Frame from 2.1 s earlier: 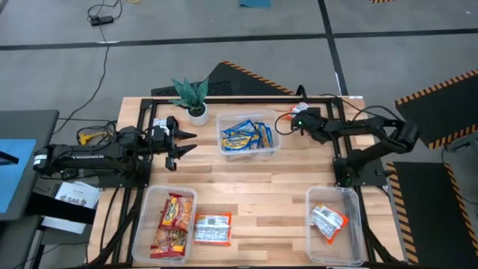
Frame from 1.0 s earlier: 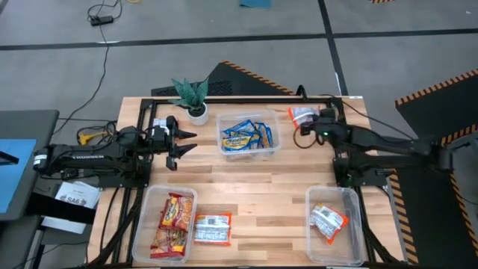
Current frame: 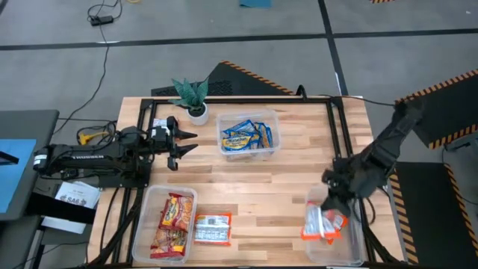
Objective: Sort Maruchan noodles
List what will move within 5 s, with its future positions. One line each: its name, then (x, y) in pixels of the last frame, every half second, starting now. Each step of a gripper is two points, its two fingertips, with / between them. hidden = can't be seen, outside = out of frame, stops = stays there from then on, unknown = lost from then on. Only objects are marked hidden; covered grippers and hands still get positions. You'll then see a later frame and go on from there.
orange noodle packet: (320, 223) (331, 230) (326, 230) (326, 236) stops
robot's left gripper: (198, 136)/(198, 144) (197, 134)/(198, 143) (197, 134)/(198, 143) (197, 134)/(198, 143) (197, 134)/(198, 143) (196, 128)/(199, 136) (176, 121)/(182, 125) (171, 129)/(177, 132) (172, 131)/(178, 134) (175, 134)/(175, 134) (175, 128)/(175, 128)
robot's right gripper: (320, 209)/(320, 209) (336, 221)/(336, 221) (334, 218)/(335, 217) (328, 217)/(329, 216) (296, 164)/(296, 162) (296, 140)/(299, 137) (297, 134)/(306, 130) stops

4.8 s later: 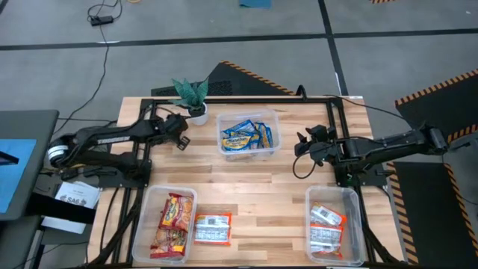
orange noodle packet: (167, 131) (169, 132) (171, 133) (173, 134) (176, 133) (176, 133) (182, 129) (194, 131) (229, 153) (269, 178) (310, 204)
robot's left gripper: (176, 130)/(176, 130) (173, 127)/(173, 127) (173, 127)/(176, 129) (175, 130)/(180, 134) (175, 135)/(180, 138) (177, 138)/(177, 138) (176, 127)/(176, 127) (194, 130)/(194, 130) (224, 159)/(224, 159) (276, 195)/(276, 195) (308, 214)/(308, 214)

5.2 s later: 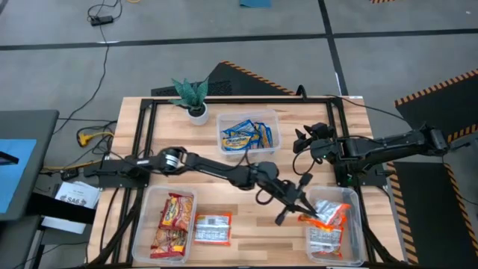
orange noodle packet: (213, 229) (213, 229) (213, 229) (213, 229) (213, 229) (213, 229) (213, 229) (213, 229) (215, 227) (226, 216) (255, 195)
robot's left gripper: (318, 217)/(318, 217) (328, 208)/(328, 208) (328, 208)/(323, 218) (285, 188)/(278, 198) (242, 162)/(239, 173) (194, 147)/(193, 158) (185, 142)/(184, 153) (187, 142)/(185, 153) stops
robot's right gripper: (295, 129)/(304, 125) (295, 129)/(304, 125) (295, 129)/(304, 125) (296, 129)/(304, 126) (296, 129)/(304, 126) (283, 134)/(290, 129) (246, 169)/(246, 164) (228, 211)/(228, 211) (217, 224)/(217, 224) (234, 212)/(234, 212) (271, 191)/(271, 191)

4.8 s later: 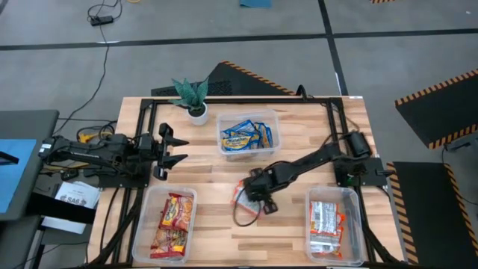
orange noodle packet: (249, 198) (265, 190) (277, 185) (277, 184) (282, 180) (299, 183) (324, 199) (328, 216) (332, 220) stops
robot's right gripper: (258, 197)/(258, 196) (284, 181)/(284, 180) (280, 179)/(281, 176) (276, 188)/(283, 177) (279, 187)/(283, 180) (287, 180)/(287, 179) (331, 201)/(331, 200) (339, 216)/(341, 213) (333, 214)/(334, 211) (300, 168)/(301, 165) (304, 160)/(304, 160)

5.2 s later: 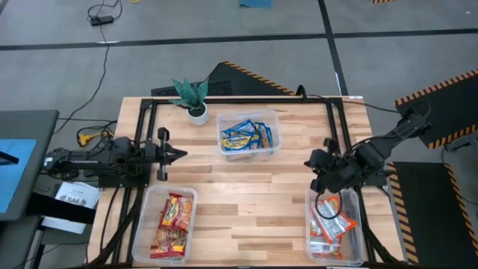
robot's left gripper: (187, 152)/(187, 152) (189, 161)/(189, 161) (189, 164)/(189, 164) (189, 162)/(189, 162) (190, 163)/(190, 163) (190, 168)/(190, 168) (190, 165)/(190, 165) stops
robot's right gripper: (305, 162)/(305, 162) (293, 159)/(293, 159) (287, 152)/(287, 152) (299, 156)/(299, 156) stops

